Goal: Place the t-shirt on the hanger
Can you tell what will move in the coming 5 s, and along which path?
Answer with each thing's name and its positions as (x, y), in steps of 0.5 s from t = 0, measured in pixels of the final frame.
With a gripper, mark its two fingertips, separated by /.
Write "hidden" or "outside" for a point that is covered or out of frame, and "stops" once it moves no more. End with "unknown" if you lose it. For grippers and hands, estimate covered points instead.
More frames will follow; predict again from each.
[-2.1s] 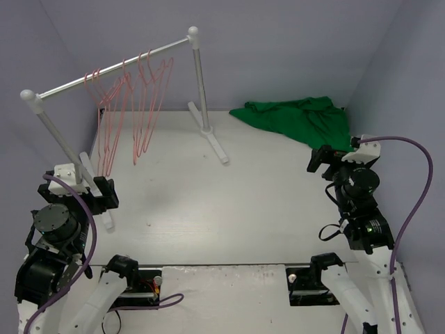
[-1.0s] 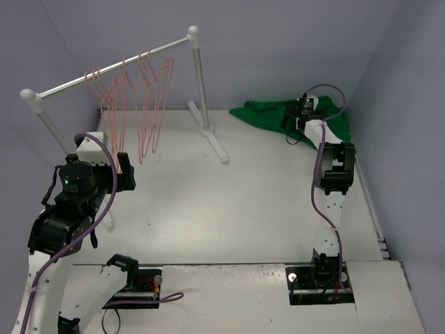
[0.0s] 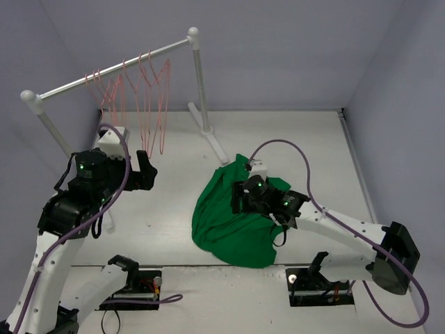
green t-shirt: (236, 214) (236, 214) (235, 214) (232, 213) (227, 209) (224, 206) (223, 205) (223, 205) (225, 195) (229, 176) (232, 156)
robot's left gripper: (132, 166)/(156, 169) (176, 170)/(198, 177) (178, 172)/(200, 179) (165, 173)/(187, 180) (162, 175)/(185, 181) (200, 168)/(217, 180) (209, 167)/(223, 175) (212, 179)/(223, 185) (215, 188)/(215, 188) (214, 145)/(214, 145) (171, 62)/(171, 62)
robot's right gripper: (234, 202)/(250, 200) (274, 195)/(290, 202) (279, 205)/(285, 208) (217, 173)/(217, 173) (210, 193)/(223, 184) (250, 199)/(267, 196) (261, 207)/(277, 208) (260, 218)/(275, 221) (258, 217)/(264, 218) (263, 164)/(263, 164) (308, 72)/(308, 72)

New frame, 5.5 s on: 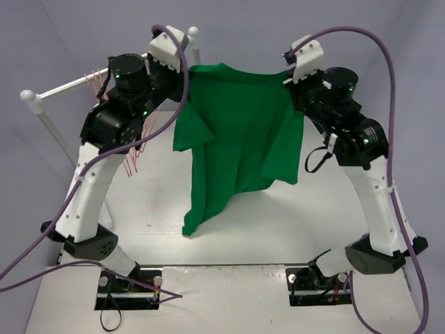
green t-shirt: (236, 136) (228, 163) (220, 190) (219, 195) (219, 200) (218, 203) stops
robot's left gripper: (189, 71)/(189, 71) (187, 93)/(187, 93) (190, 189)/(190, 189) (180, 203)/(180, 203) (168, 217)/(179, 218) (176, 204)/(188, 205) (164, 101)/(180, 100) (162, 106)/(174, 106) (153, 108)/(166, 107) (156, 113)/(161, 113) (161, 117)/(161, 117)
robot's right gripper: (293, 78)/(293, 78) (284, 106)/(284, 106) (257, 198)/(257, 198) (247, 217)/(248, 217) (249, 227)/(261, 225) (258, 206)/(270, 206) (250, 190)/(263, 190) (251, 190)/(264, 189) (251, 192)/(264, 191) stops

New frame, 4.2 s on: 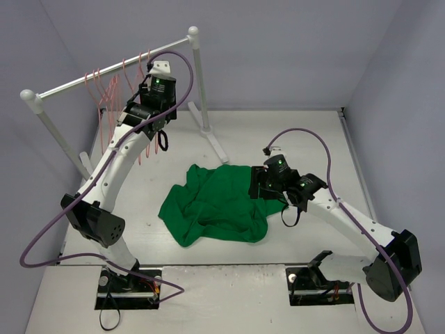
green t-shirt: (218, 204) (218, 204) (218, 204) (218, 204) (218, 204) (218, 204) (218, 200) (219, 192) stops
pink wire hanger: (158, 100) (156, 101) (158, 98) (156, 90) (156, 82) (157, 99) (162, 138) (172, 176) (179, 182) (183, 185) (188, 186)
robot's left gripper: (153, 109)/(164, 109) (158, 115)/(161, 115) (162, 116)/(162, 116) (155, 102)/(155, 102) (153, 93)/(153, 93) (148, 103)/(148, 103) (154, 154)/(154, 154) (160, 185)/(160, 185) (167, 193)/(167, 193) (172, 192)/(172, 192) (174, 193)/(174, 193)
robot's right gripper: (251, 192)/(265, 192) (252, 194)/(265, 194) (252, 195)/(266, 195) (252, 194)/(266, 194) (252, 194)/(266, 194) (254, 198)/(268, 198) (247, 203)/(259, 202) (245, 170)/(257, 169) (260, 186)/(274, 187) (255, 198)/(266, 199) (262, 201)/(270, 203)

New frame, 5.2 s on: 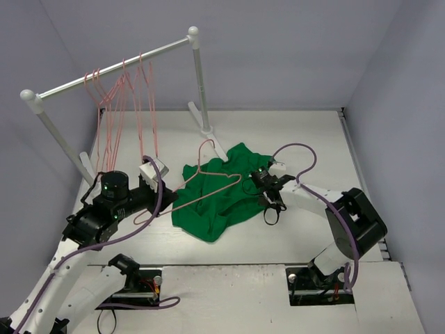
pink wire hanger: (191, 187) (206, 191) (214, 192) (222, 190) (225, 183) (228, 175) (229, 170) stops
robot's left gripper: (178, 194)/(178, 194) (191, 197)/(191, 197) (196, 197)/(196, 197) (205, 197)/(205, 197) (208, 189)/(208, 189) (214, 186)/(214, 186) (214, 180)/(214, 180) stops
robot's right gripper: (267, 203)/(269, 203) (267, 195)/(267, 195) (266, 190)/(266, 190) (265, 180)/(265, 180) (268, 174)/(268, 174) (266, 161)/(267, 161) (267, 166)/(279, 166) (264, 170)/(273, 170) (266, 165)/(273, 166) (264, 163)/(271, 164) (270, 163)/(270, 163)

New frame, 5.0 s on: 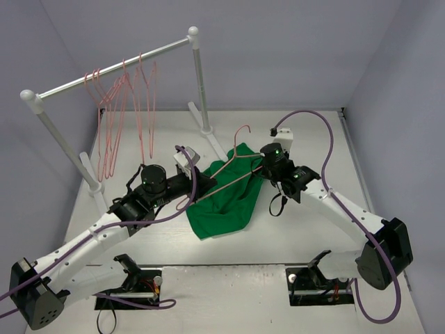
green t-shirt: (225, 191) (227, 193) (229, 190) (234, 184) (243, 174) (245, 168) (245, 169) (246, 168) (246, 173) (248, 175) (252, 175)
pink wire hanger: (230, 168) (234, 165) (241, 155) (249, 149) (253, 142) (253, 138) (253, 138) (251, 138) (250, 144) (248, 149) (254, 148)
robot's left gripper: (216, 180)/(216, 180) (218, 177)/(218, 177) (225, 169)/(225, 169) (233, 166)/(233, 166) (238, 160)/(238, 160) (240, 154)/(240, 154) (238, 153)/(238, 153) (234, 154)/(234, 154) (235, 160)/(235, 160) (227, 153)/(227, 153) (231, 151)/(231, 151)
robot's right gripper: (270, 163)/(270, 163) (261, 155)/(261, 155) (256, 147)/(256, 147) (250, 144)/(250, 144) (245, 141)/(245, 141) (238, 147)/(247, 141) (249, 142)/(270, 131) (274, 127)/(293, 113) (265, 131)/(276, 117) (266, 137)/(266, 136) (270, 135)/(271, 134)

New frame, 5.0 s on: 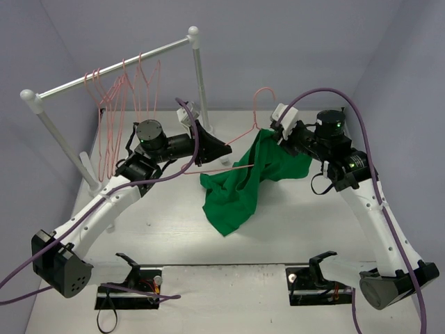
green t-shirt: (252, 175) (259, 176) (260, 178) (262, 177) (263, 177) (263, 177) (265, 175) (264, 175) (253, 168) (250, 171) (246, 166)
pink wire hanger: (254, 148) (263, 150) (261, 152) (270, 147) (272, 145) (272, 145) (275, 146) (281, 153) (278, 157) (260, 153) (262, 148)
robot's left gripper: (232, 151)/(232, 151) (239, 153)/(239, 153) (237, 148)/(237, 149) (204, 122)/(219, 128) (236, 167)/(252, 168) (244, 181)/(260, 180) (249, 188)/(250, 188) (218, 160)/(218, 160) (204, 132)/(204, 132) (210, 135)/(210, 135) (197, 126)/(197, 126)
robot's right gripper: (271, 135)/(272, 133) (266, 135)/(268, 133) (263, 136)/(263, 136) (273, 131)/(273, 131) (277, 129)/(277, 129) (278, 129)/(278, 129) (281, 130)/(281, 130) (288, 137)/(288, 137) (285, 142)/(285, 142) (262, 140)/(262, 140) (270, 133)/(270, 133)

